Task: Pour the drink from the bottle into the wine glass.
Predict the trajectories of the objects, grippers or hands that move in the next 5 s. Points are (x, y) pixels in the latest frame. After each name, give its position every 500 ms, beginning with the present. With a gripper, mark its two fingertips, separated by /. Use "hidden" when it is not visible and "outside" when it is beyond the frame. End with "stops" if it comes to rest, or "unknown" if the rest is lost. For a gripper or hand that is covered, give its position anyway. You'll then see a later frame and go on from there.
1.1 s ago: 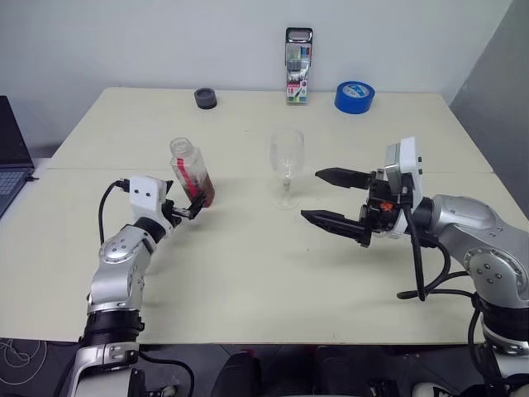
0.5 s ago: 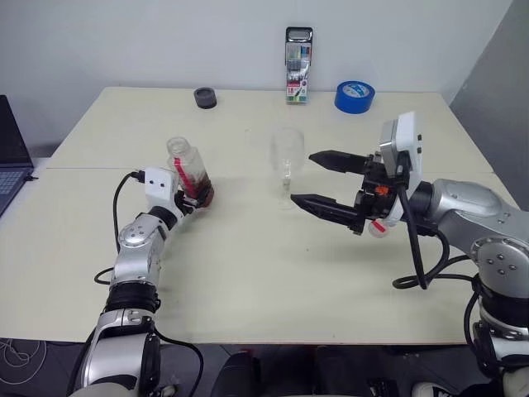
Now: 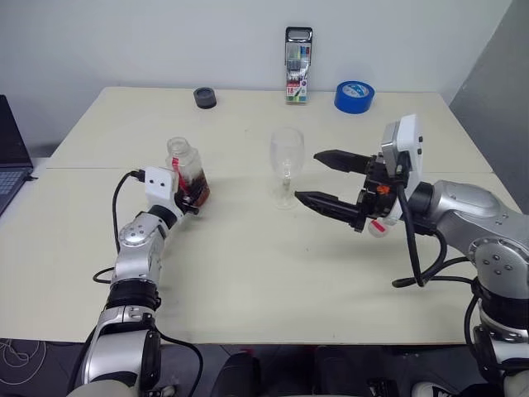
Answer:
clear drink bottle with red label: (188, 171) (209, 130) (224, 120) (235, 113) (239, 112) (241, 108) (240, 103) (239, 100) (240, 95) (243, 91) (237, 92)
left gripper: (179, 178)/(204, 184) (196, 129)/(219, 141) (212, 112)/(232, 131) (218, 101)/(231, 124) (225, 96)/(229, 121) (230, 90)/(227, 116) (231, 83)/(224, 109) (231, 79)/(223, 105) (232, 73)/(223, 99) (236, 69)/(226, 95) (229, 75)/(225, 97)
right gripper: (313, 156)/(294, 194) (331, 150)/(307, 180) (330, 146)/(304, 175) (331, 145)/(304, 174) (330, 145)/(304, 173) (329, 144)/(303, 173) (329, 144)/(303, 172) (330, 144)/(303, 171) (330, 143)/(303, 170) (331, 142)/(303, 170) (330, 147)/(303, 177)

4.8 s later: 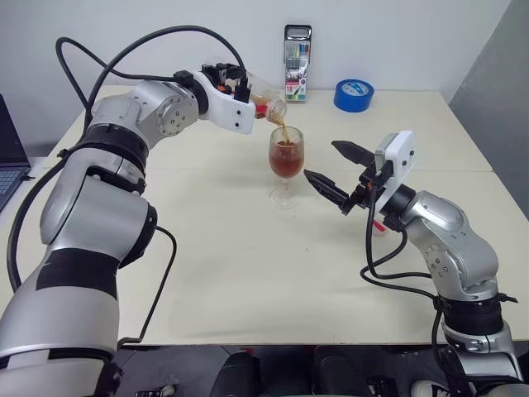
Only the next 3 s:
clear drink bottle with red label: (245, 90) (225, 95) (205, 99) (184, 122) (181, 159) (182, 173) (186, 172)
left gripper: (238, 68)/(227, 93) (215, 85)/(220, 102) (192, 103)/(213, 110) (172, 132)/(201, 132) (171, 165)/(198, 164) (171, 188)/(201, 188) (172, 207)/(207, 208)
right gripper: (331, 142)/(303, 170) (327, 155)/(302, 188) (323, 168)/(301, 205) (319, 184)/(301, 223) (317, 183)/(299, 223) (325, 187)/(304, 222) (340, 194)/(314, 219)

